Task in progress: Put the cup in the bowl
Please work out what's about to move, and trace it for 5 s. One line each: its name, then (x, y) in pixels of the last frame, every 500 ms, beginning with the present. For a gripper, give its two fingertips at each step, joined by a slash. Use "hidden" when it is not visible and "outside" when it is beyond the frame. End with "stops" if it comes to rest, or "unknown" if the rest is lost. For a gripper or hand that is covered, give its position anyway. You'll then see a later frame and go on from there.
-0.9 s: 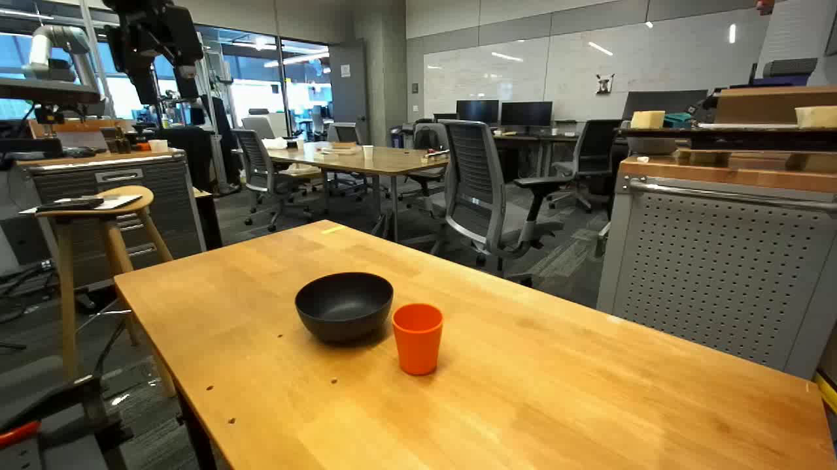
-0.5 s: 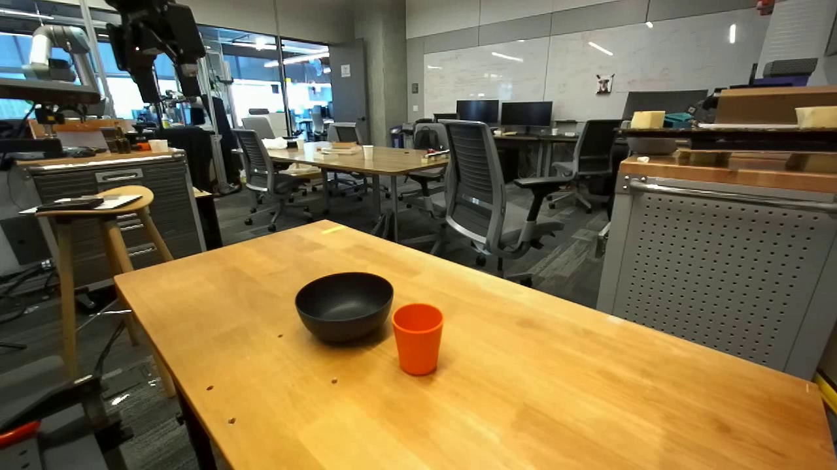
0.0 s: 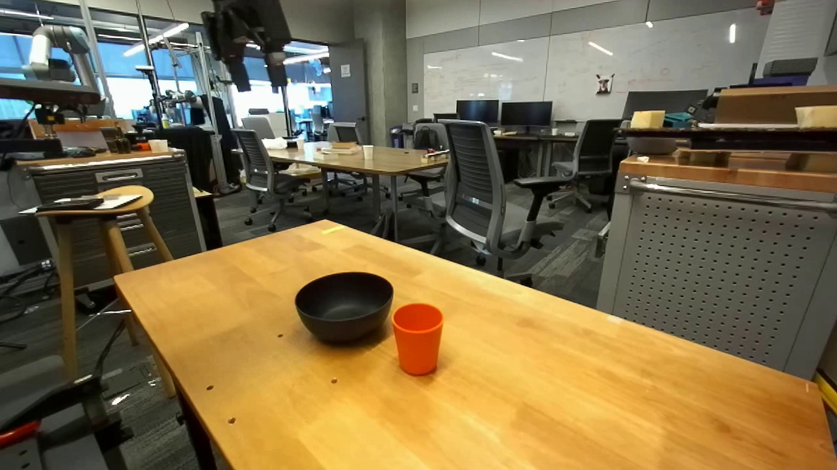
gripper: (279, 85)/(245, 92) (377, 164)/(347, 160) (383, 223)/(358, 210) (380, 294)/(361, 269) (394, 323)/(378, 292) (427, 354)/(410, 318) (428, 372)/(420, 352) (422, 362)/(420, 356) (410, 307)/(408, 302) (394, 282)/(393, 280) (388, 275)/(387, 272)

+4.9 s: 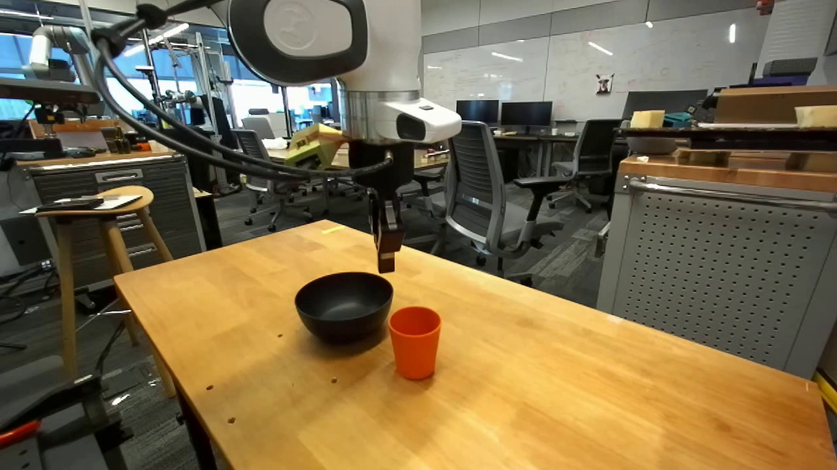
orange cup: (415, 342) (415, 342) (415, 342) (408, 340) (417, 338) (417, 327) (384, 294) (332, 289) (312, 296) (317, 303) (318, 311)
gripper: (387, 274)/(386, 271) (404, 323)/(399, 302) (401, 366)/(396, 335) (410, 357)/(408, 349) (421, 347)/(421, 345) (421, 339)/(420, 337) (395, 273)/(394, 271) (333, 294)/(333, 292) (311, 304)/(311, 303) (321, 313)/(320, 307) (334, 315)/(327, 289)

